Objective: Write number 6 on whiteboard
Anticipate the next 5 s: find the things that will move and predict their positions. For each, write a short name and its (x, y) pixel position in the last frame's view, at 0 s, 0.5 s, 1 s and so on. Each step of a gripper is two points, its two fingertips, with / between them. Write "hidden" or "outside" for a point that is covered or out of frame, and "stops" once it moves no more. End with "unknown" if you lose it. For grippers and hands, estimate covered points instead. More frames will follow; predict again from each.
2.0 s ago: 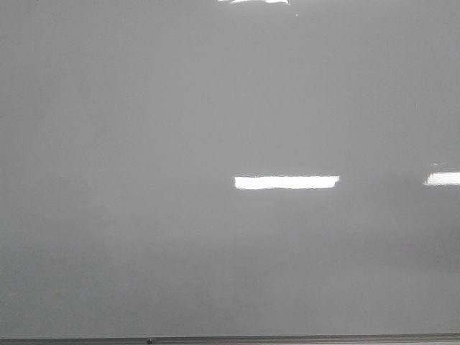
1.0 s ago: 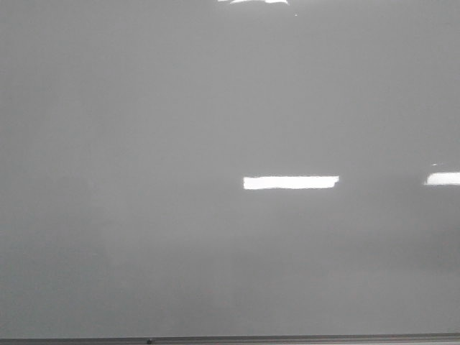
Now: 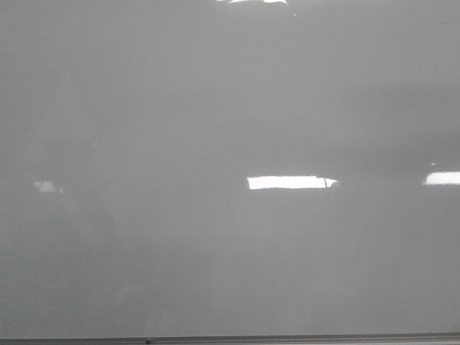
black whiteboard marker: hidden hidden hidden hidden hidden hidden hidden hidden (161, 132) (237, 129) (364, 106)
robot's left gripper: outside outside outside outside outside outside (91, 172)/(92, 184) (169, 184)/(167, 201) (197, 172)/(197, 189) (199, 151)/(200, 208) (201, 163)/(202, 169)
robot's right gripper: outside outside outside outside outside outside outside (211, 144)/(246, 89) (176, 152)/(200, 121) (243, 165)/(250, 145) (413, 91)/(421, 77)

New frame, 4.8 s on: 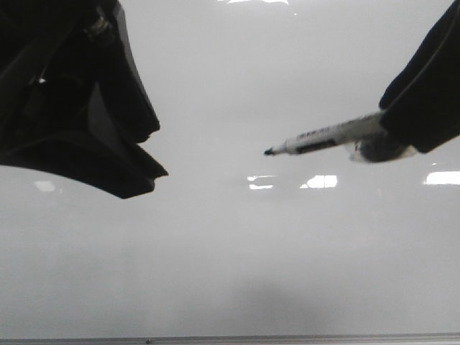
black whiteboard marker: (363, 127) (365, 71) (300, 81) (233, 92) (206, 102) (210, 95) (209, 73) (195, 73) (180, 73) (126, 70) (6, 11)
robot's left gripper: (199, 155)/(201, 204) (100, 24)/(100, 24) outside outside outside outside (21, 63)/(19, 113) (181, 84)/(185, 138) (202, 97)/(206, 123) (193, 99)/(196, 115) outside
robot's right gripper: (401, 143)/(407, 127) (406, 78)/(416, 64) (295, 33)/(310, 25) (239, 48)/(254, 42) (245, 152)/(258, 145) (201, 119)/(215, 110) (246, 109)/(248, 90) (210, 122)/(211, 100) (208, 100)/(210, 78) (229, 77)/(241, 36) outside

